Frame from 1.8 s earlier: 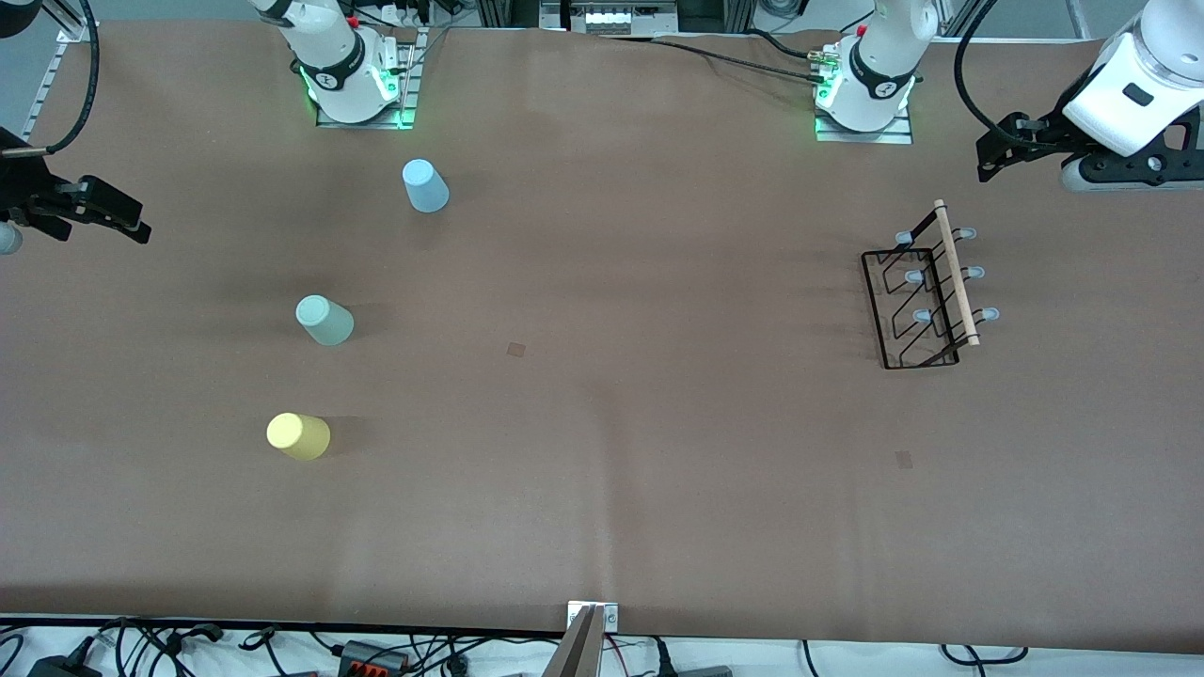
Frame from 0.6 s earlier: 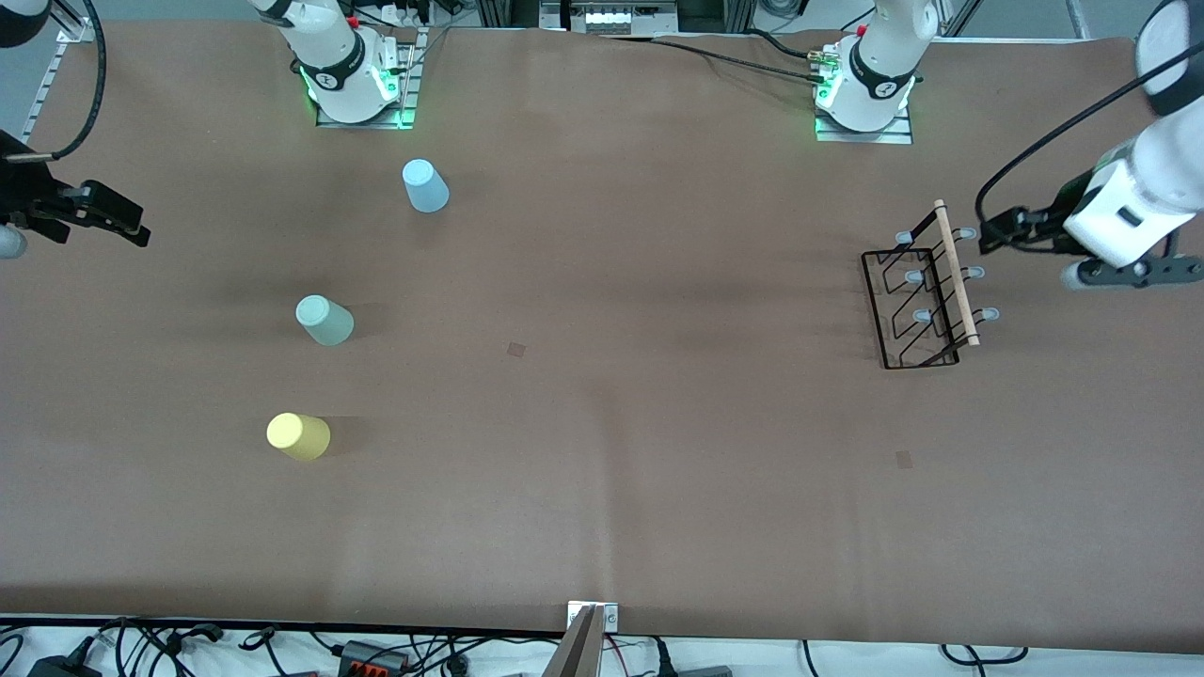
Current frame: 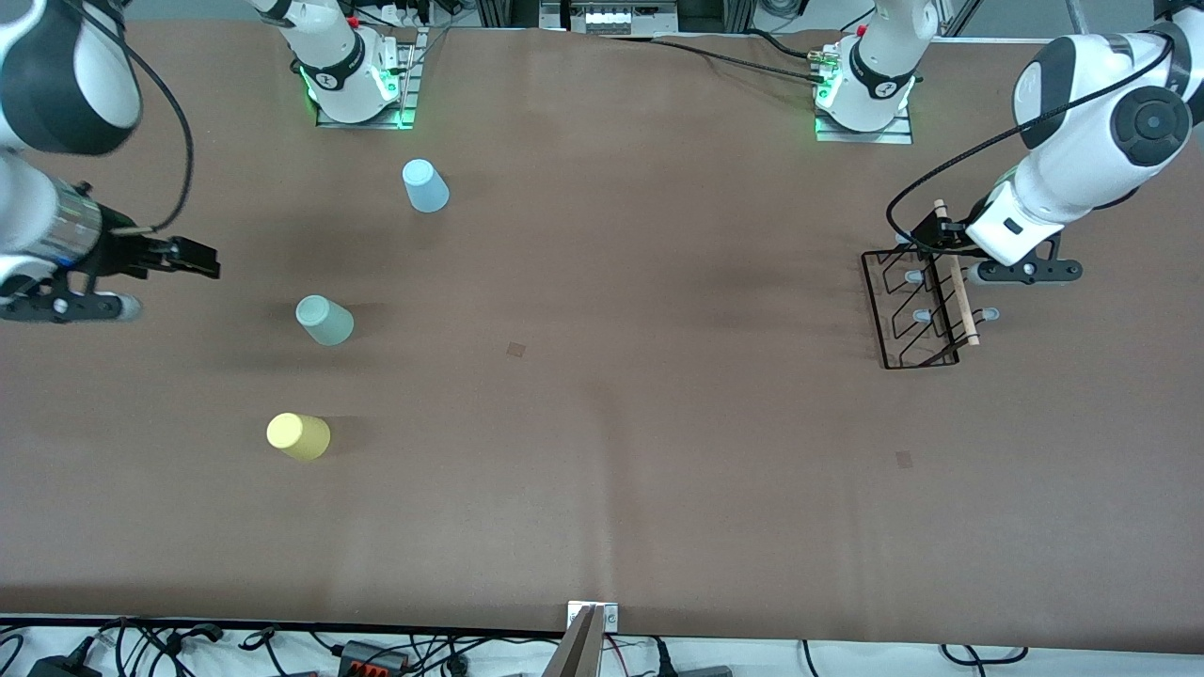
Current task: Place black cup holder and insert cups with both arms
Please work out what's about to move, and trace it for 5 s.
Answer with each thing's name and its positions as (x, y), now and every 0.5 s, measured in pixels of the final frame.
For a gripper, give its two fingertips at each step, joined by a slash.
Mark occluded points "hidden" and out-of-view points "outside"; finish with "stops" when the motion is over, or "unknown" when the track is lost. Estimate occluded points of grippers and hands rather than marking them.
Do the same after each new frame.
black wire cup holder with wooden handle: (927, 292) (927, 292) (927, 292) (925, 293) (922, 295) (827, 294) (710, 290) (621, 285) (600, 279) (592, 275) (585, 271)
robot's left gripper: (924, 253)/(983, 252) (910, 256)/(965, 256) (934, 257)/(976, 258) (936, 256)/(960, 256) (942, 257)/(951, 258) (856, 247)/(866, 248) (689, 230)/(699, 232) (607, 242)/(617, 242) (584, 226)/(593, 227) (572, 226)/(581, 227) (568, 228)/(582, 228)
robot's right gripper: (146, 272)/(212, 272) (214, 291)/(274, 288) (247, 292)/(302, 287) (273, 303)/(325, 299) (283, 306)/(333, 303) (289, 309)/(338, 309) (292, 310)/(339, 310) (294, 313)/(337, 313) (297, 317)/(332, 318) (269, 321)/(308, 320) (309, 320)/(349, 316)

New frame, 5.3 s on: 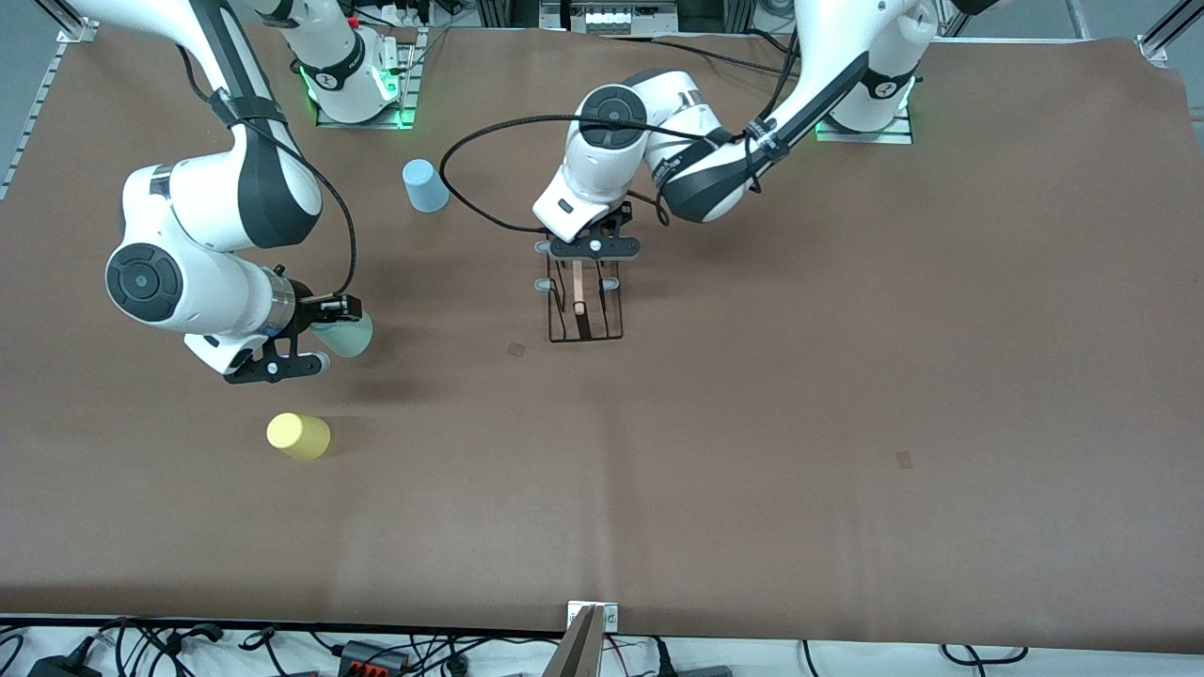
pale green cup: (342, 331) (363, 317) (436, 271) hidden hidden hidden hidden hidden hidden hidden hidden
robot's left gripper: (568, 232)/(591, 232) (654, 243)/(703, 244) (849, 226)/(917, 229) (899, 220)/(966, 221) (938, 241)/(1007, 250) (936, 261)/(1008, 264) stops
robot's right gripper: (313, 320)/(351, 316) (322, 318)/(361, 313) (412, 261)/(451, 249) (501, 203)/(537, 187) (507, 204)/(543, 188) (514, 208)/(549, 192) (513, 208)/(548, 193) (514, 209)/(549, 194) (519, 210)/(553, 195) stops

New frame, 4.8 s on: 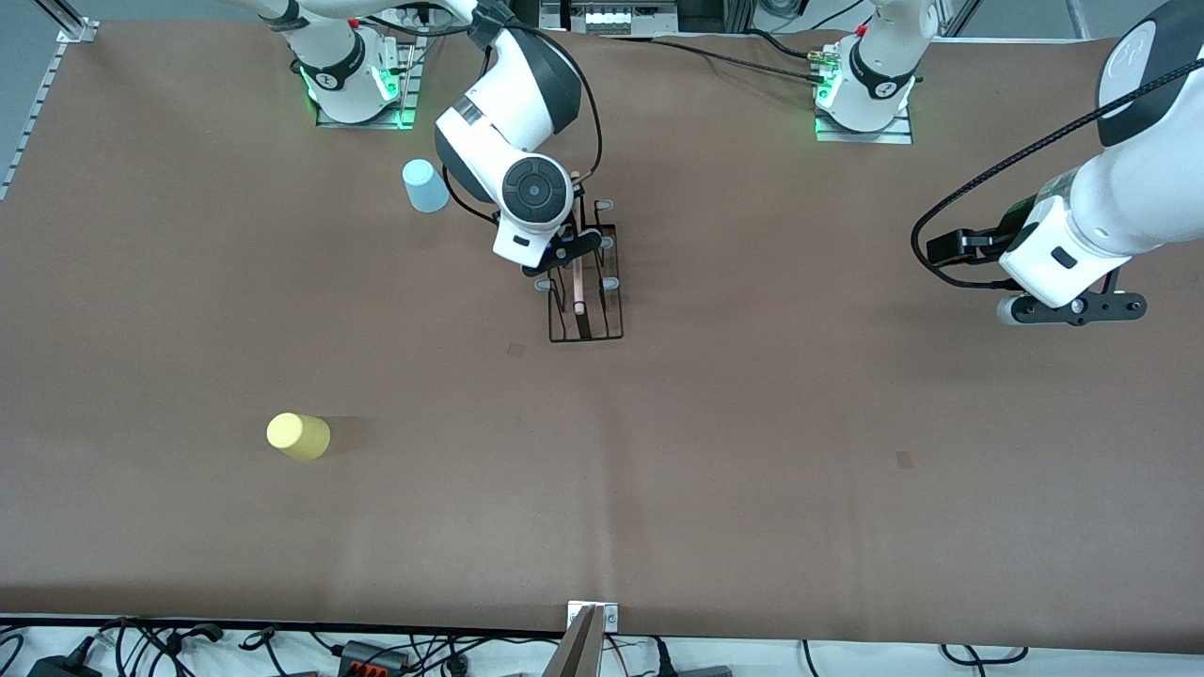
yellow cup: (297, 436) (297, 436) (297, 436) (297, 436) (297, 436) (297, 436) (297, 436) (306, 432) (343, 411) (402, 377) (496, 324)
robot's left gripper: (933, 261)/(1005, 261) (932, 262)/(1003, 259) (941, 232)/(1014, 231) (966, 199)/(1041, 194) (985, 206)/(1059, 198) (984, 207)/(1057, 199) (969, 205)/(1041, 203) stops
robot's right gripper: (521, 216)/(554, 201) (510, 220)/(560, 203) (455, 242)/(513, 238) (316, 335)/(373, 347) (253, 414)/(308, 423) (242, 439)/(296, 442) (257, 445)/(309, 440) (272, 440)/(311, 436) (276, 423)/(313, 418) (378, 393)/(417, 383) (474, 323)/(515, 312)

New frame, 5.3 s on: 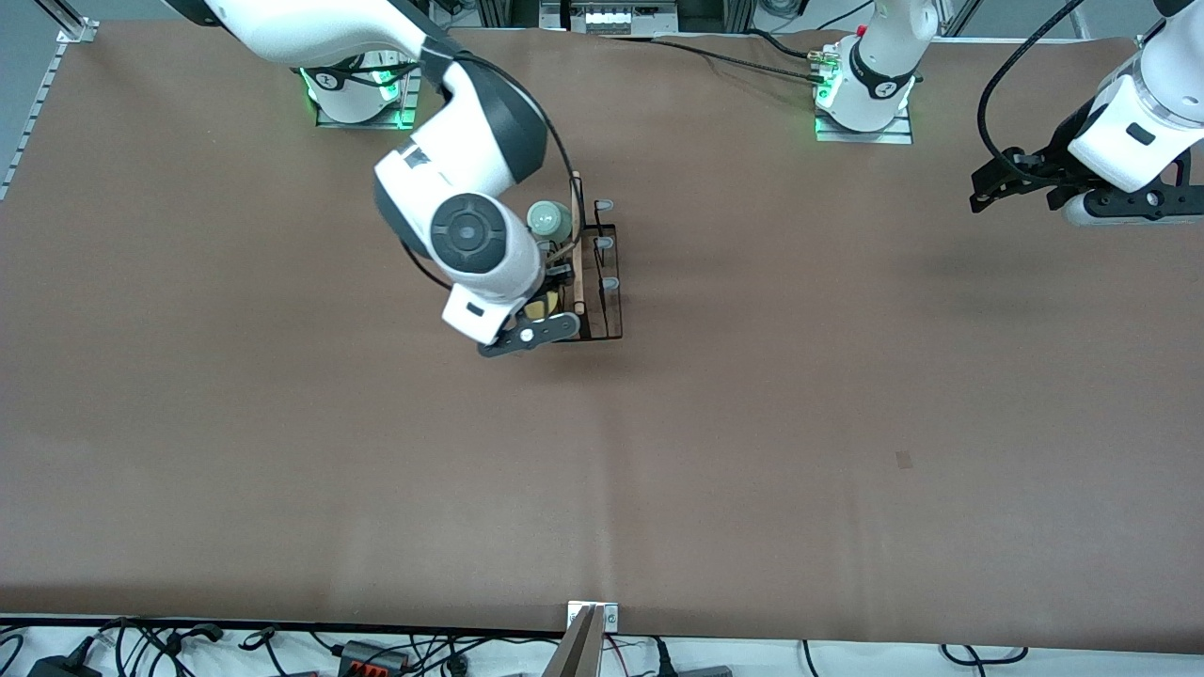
robot's right gripper: (510, 300)/(550, 289) (517, 299)/(556, 289) (525, 305)/(563, 295) (517, 307)/(568, 297) (507, 305)/(563, 296) (401, 333)/(465, 334) (257, 352)/(322, 366) (74, 354)/(150, 365) (23, 324)/(102, 333) (66, 283)/(139, 291) (78, 277)/(151, 283)

